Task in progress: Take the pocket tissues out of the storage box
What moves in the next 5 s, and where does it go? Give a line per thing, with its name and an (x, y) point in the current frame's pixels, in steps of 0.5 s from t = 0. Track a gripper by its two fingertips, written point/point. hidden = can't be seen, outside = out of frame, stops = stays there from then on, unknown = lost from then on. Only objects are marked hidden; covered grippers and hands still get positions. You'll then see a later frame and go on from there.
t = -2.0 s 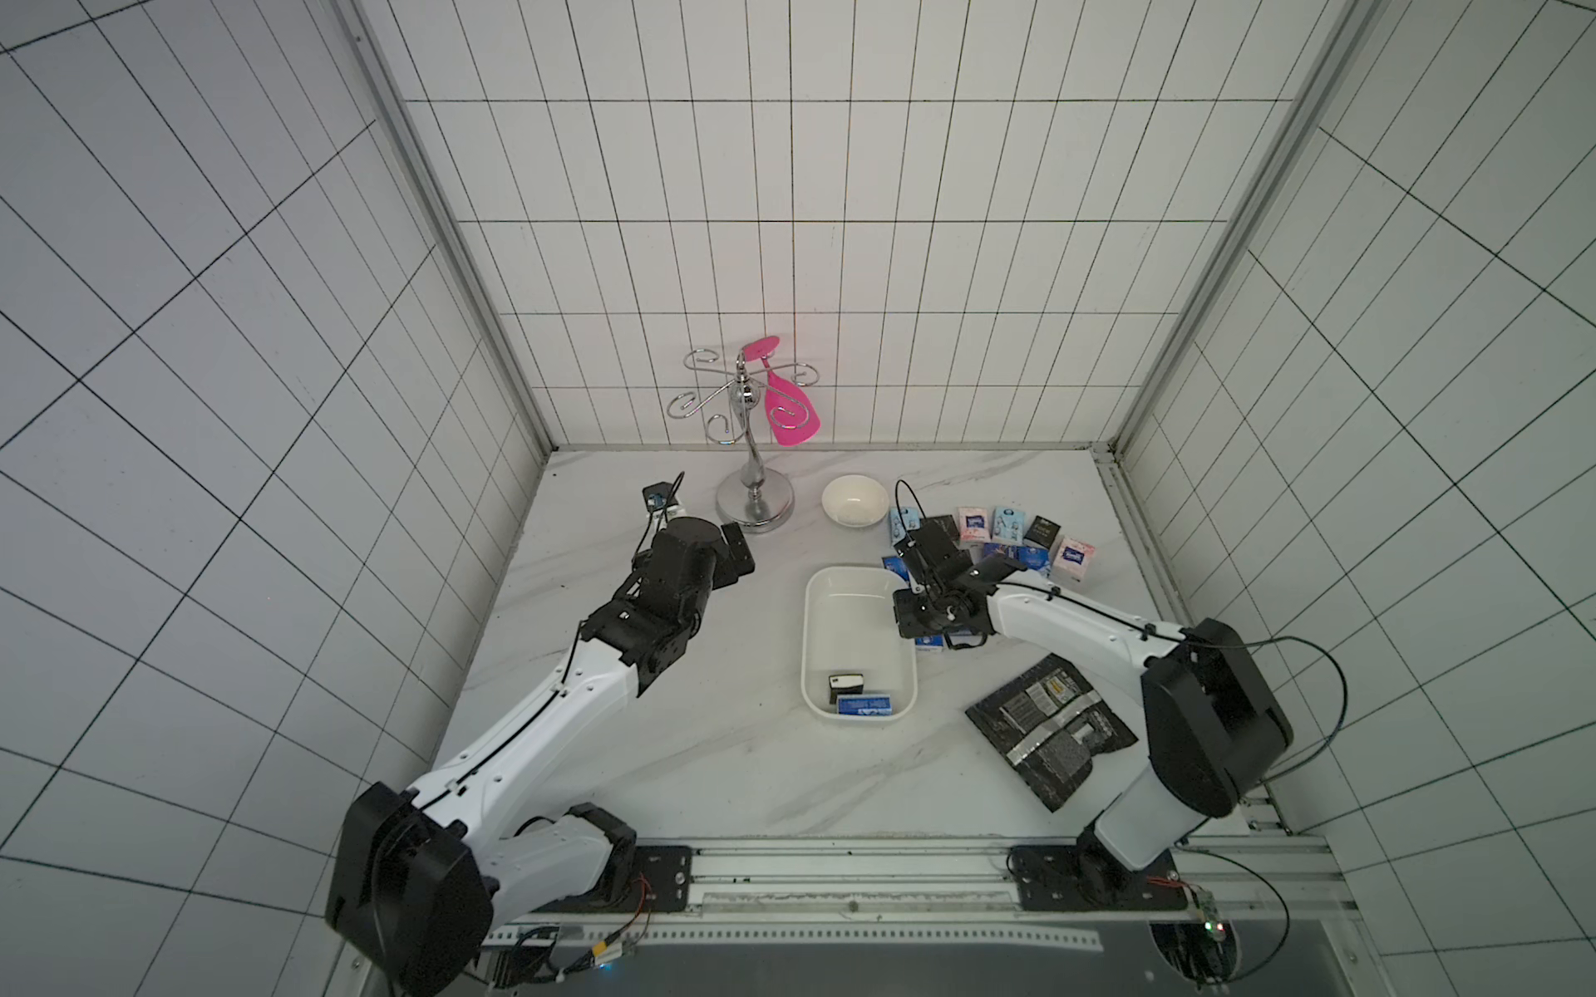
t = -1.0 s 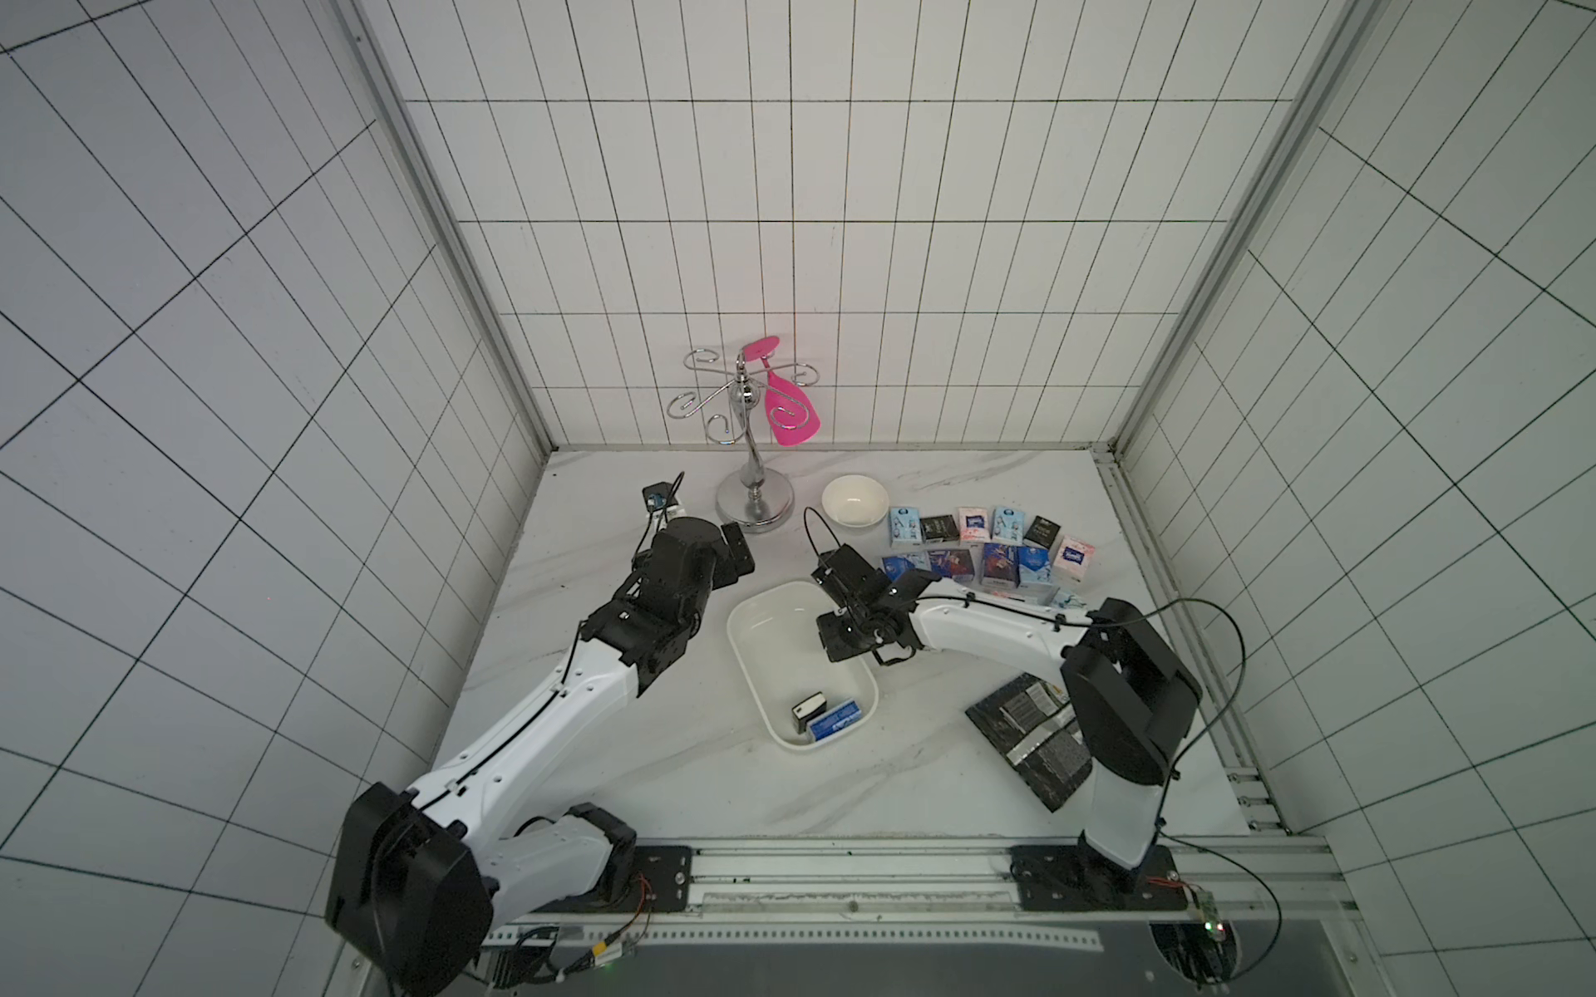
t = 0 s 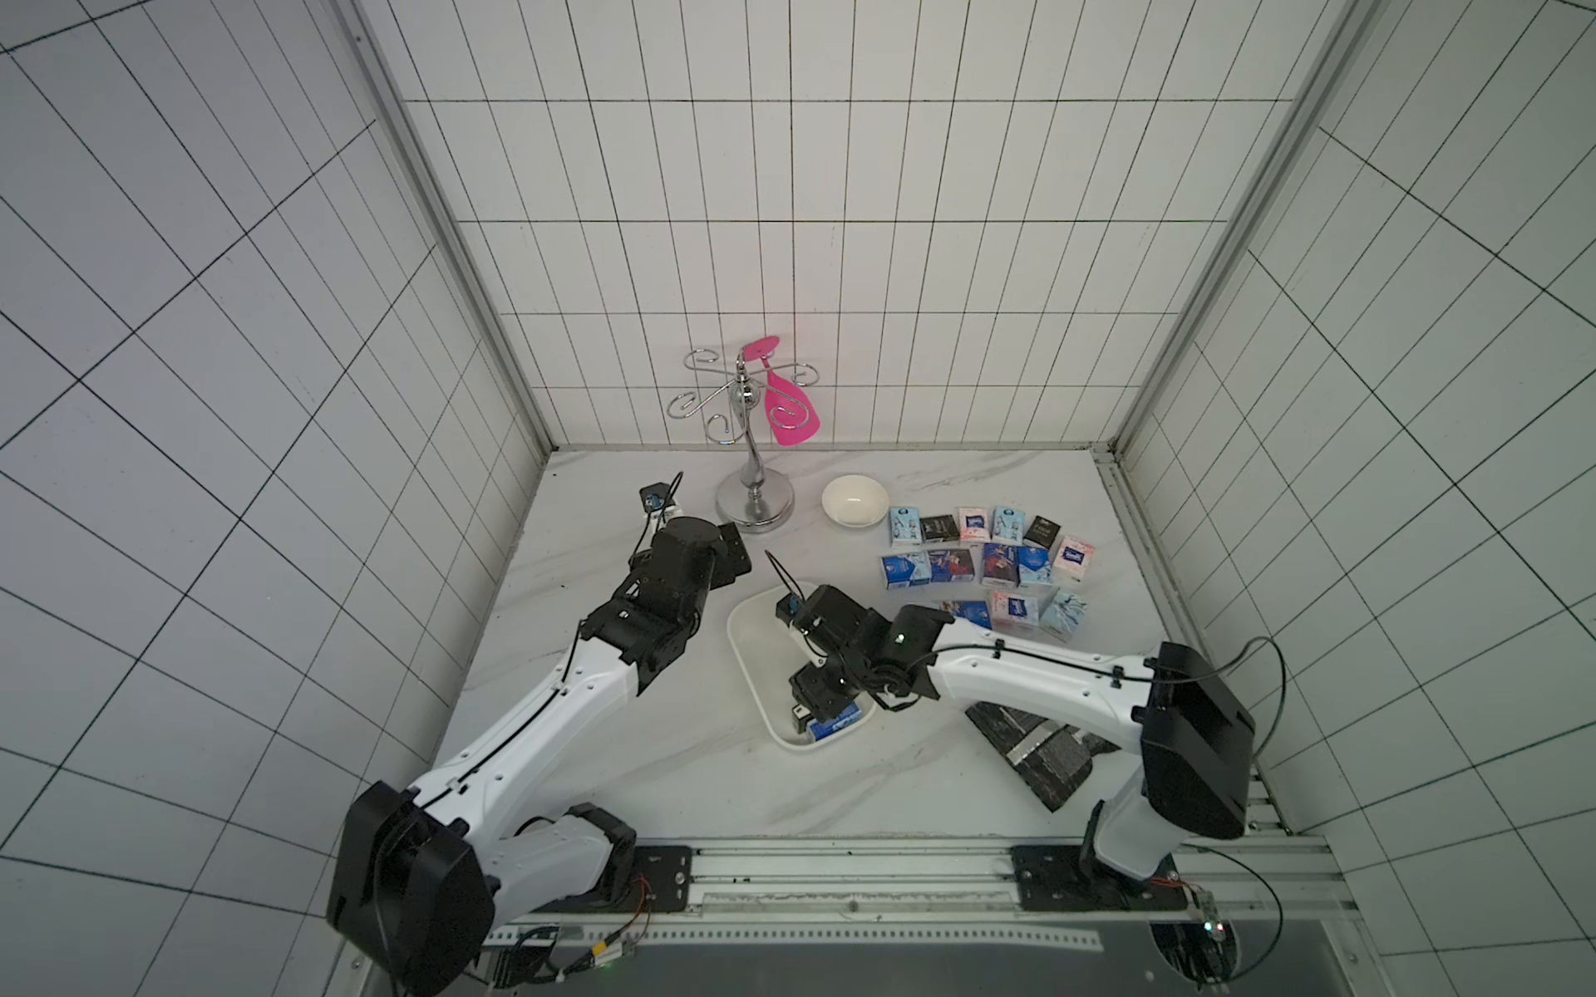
robot's right gripper: (798, 695)/(827, 669) (792, 714)/(823, 685) (792, 719)/(823, 691) (798, 710)/(822, 687) (842, 603)/(871, 589) (877, 601)/(904, 593) (851, 589)/(882, 579) (855, 593)/(887, 582) (857, 599)/(886, 589) (854, 582)/(878, 573) (846, 564)/(869, 556)

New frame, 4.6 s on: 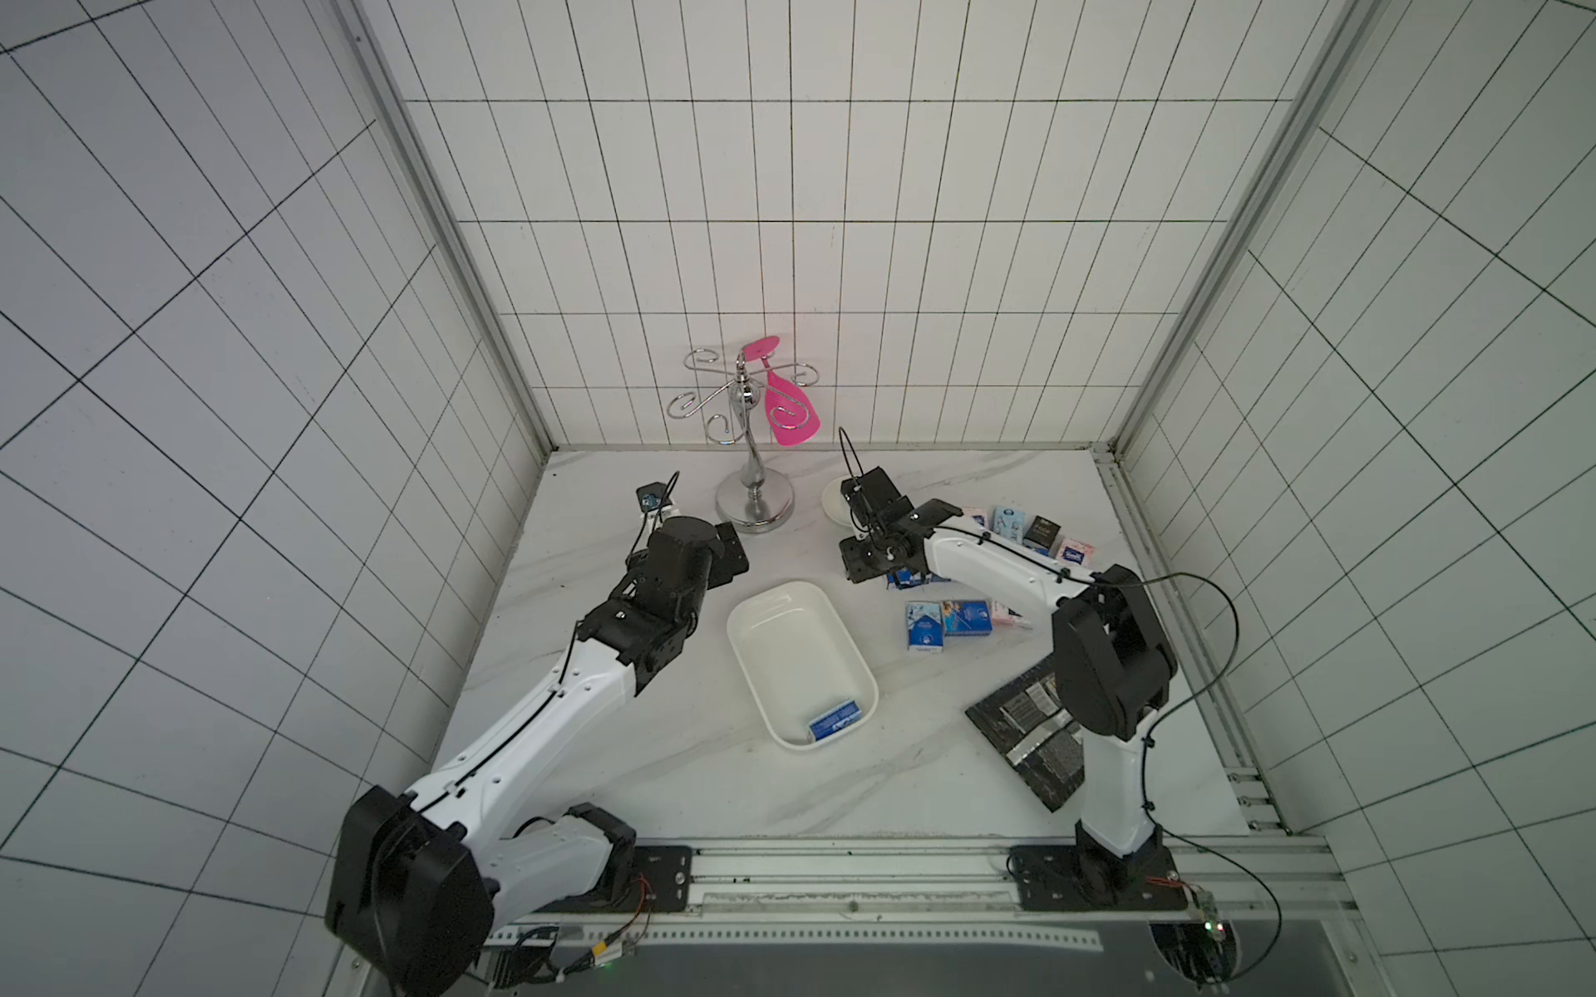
robot's right gripper: (849, 563)/(872, 555) (846, 564)/(869, 555) (845, 594)/(876, 581) (845, 584)/(878, 570) (799, 646)/(832, 620) (819, 714)/(839, 682) (817, 721)/(835, 689) (815, 664)/(838, 639) (812, 707)/(835, 673) (828, 711)/(853, 679) (812, 712)/(838, 684)

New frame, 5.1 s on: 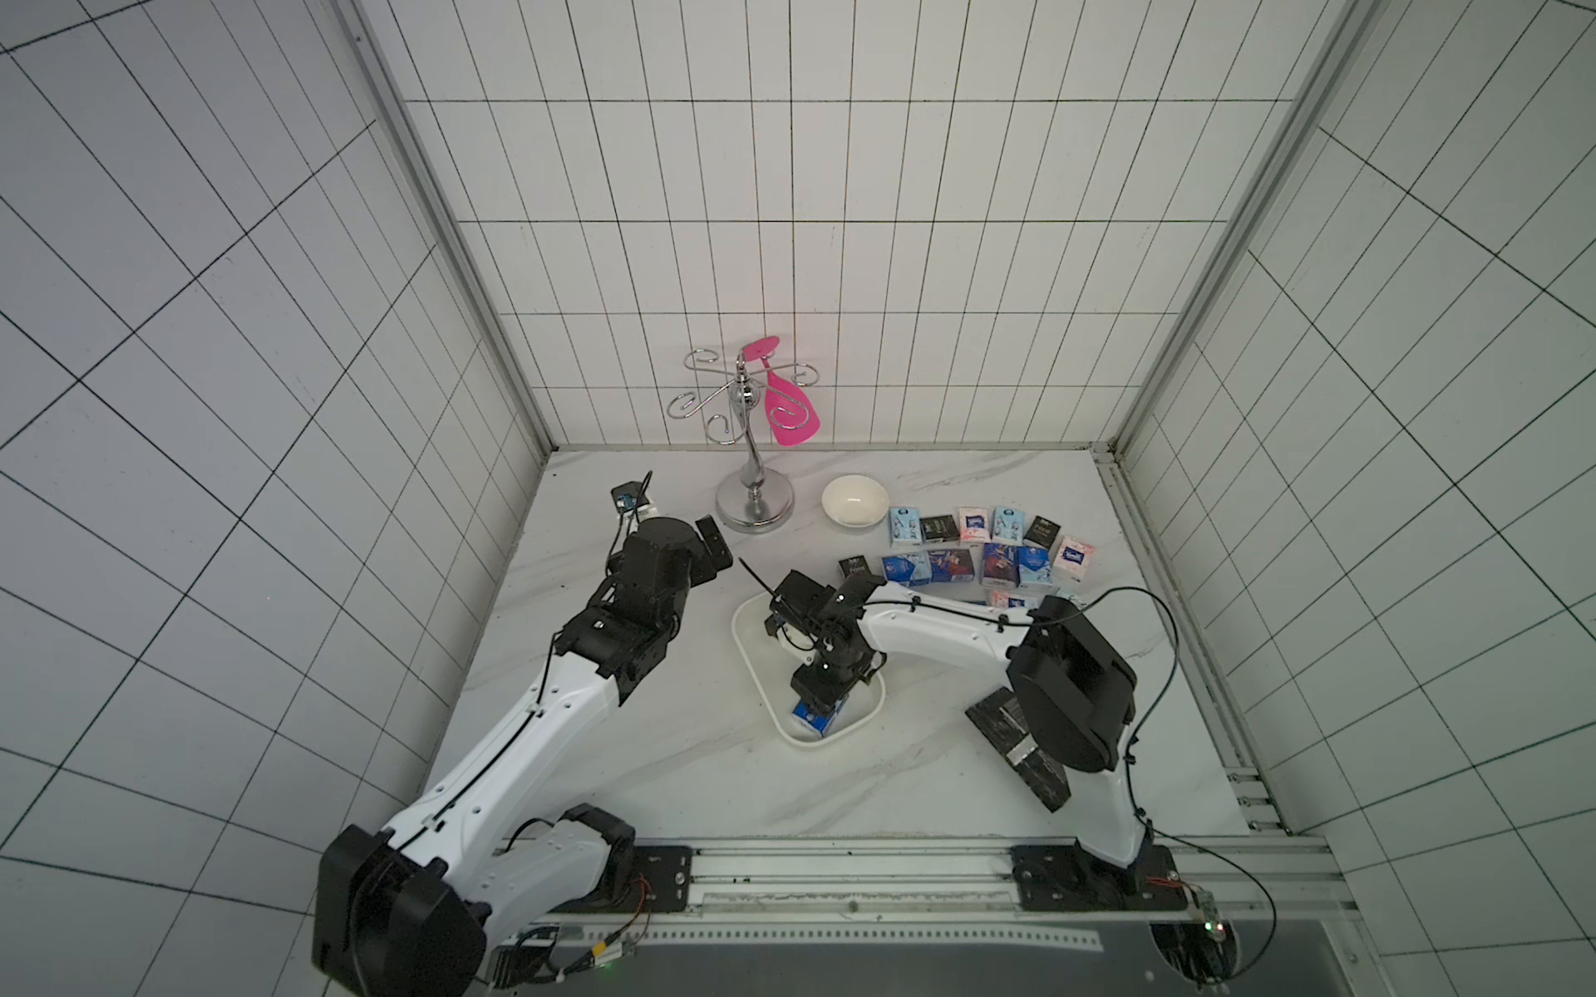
blue pocket tissue pack: (818, 710) (806, 670) (808, 658) (808, 658) hidden hidden hidden hidden hidden hidden hidden
robot's right gripper: (810, 711)/(832, 687) (801, 666)/(824, 647) (792, 639)/(822, 612) (785, 657)/(827, 618) (784, 675)/(822, 637) (788, 674)/(826, 635) (790, 671)/(829, 631) (794, 669)/(828, 637) (788, 657)/(820, 626) (831, 597)/(870, 571) (866, 615)/(905, 594)

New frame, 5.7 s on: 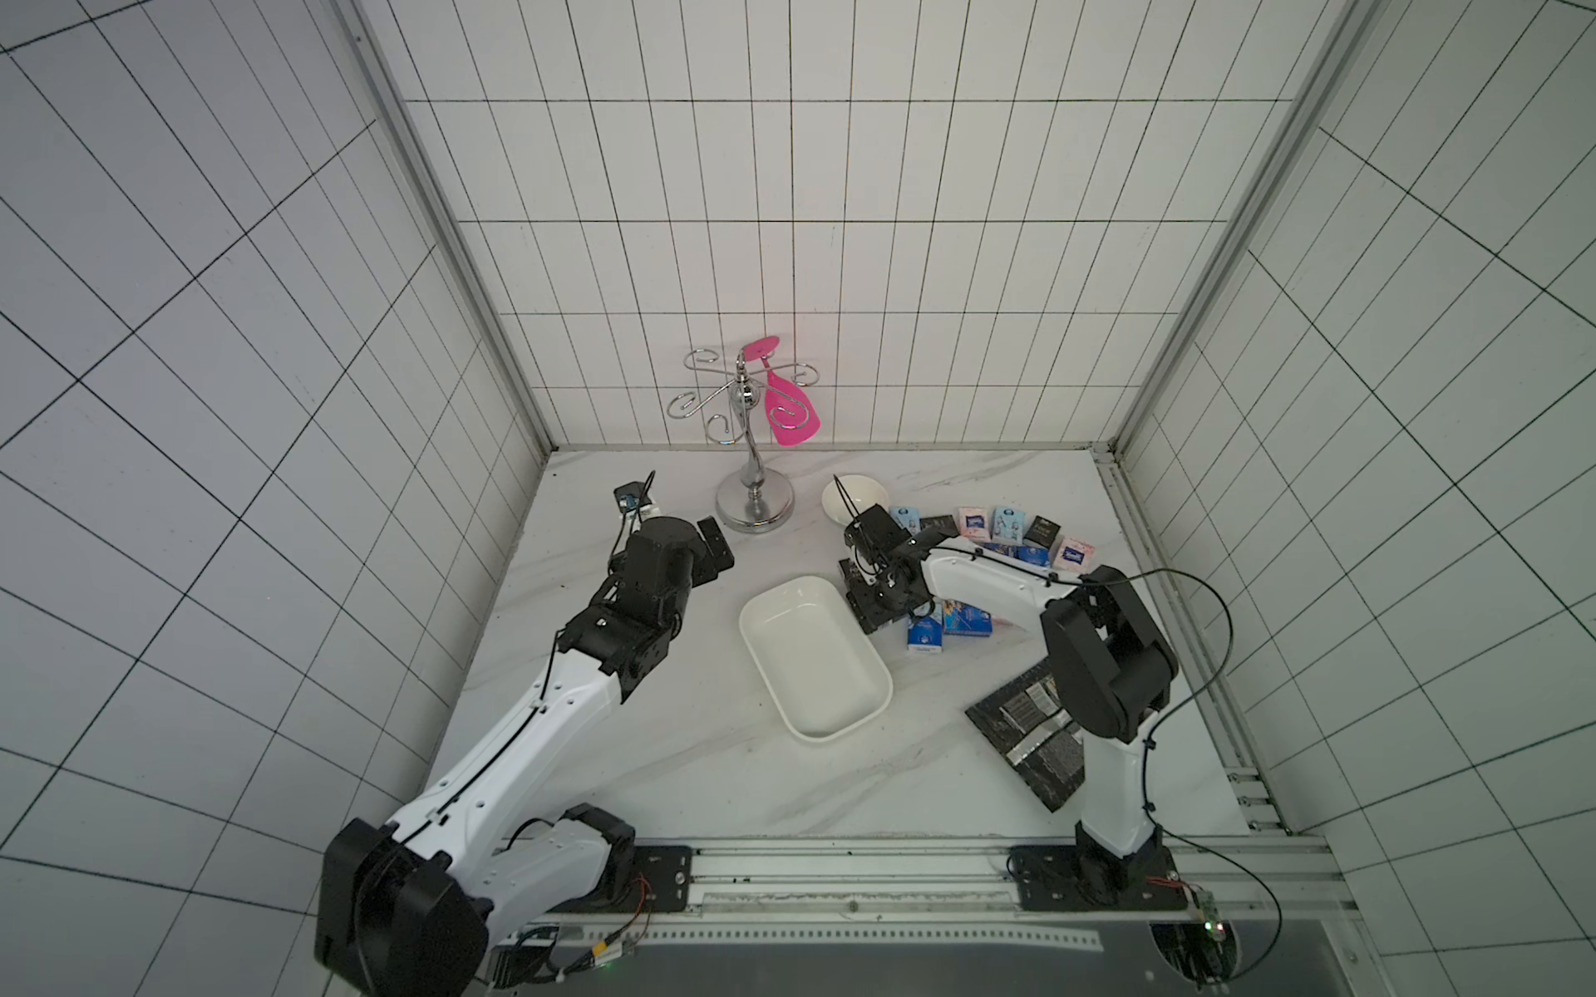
robot's left gripper: (650, 546)/(712, 522) (650, 546)/(712, 522) (650, 546)/(712, 522) (650, 546)/(712, 522) (654, 547)/(716, 524) (663, 535)/(725, 513) (617, 518)/(676, 487) (585, 575)/(639, 557) (594, 575)/(652, 560) (598, 571)/(656, 557) (606, 566)/(665, 556)
robot's right gripper: (862, 617)/(899, 598) (857, 614)/(896, 593) (858, 613)/(899, 592) (869, 568)/(924, 544) (1042, 534)/(1109, 548) (1061, 562)/(1124, 579) stops

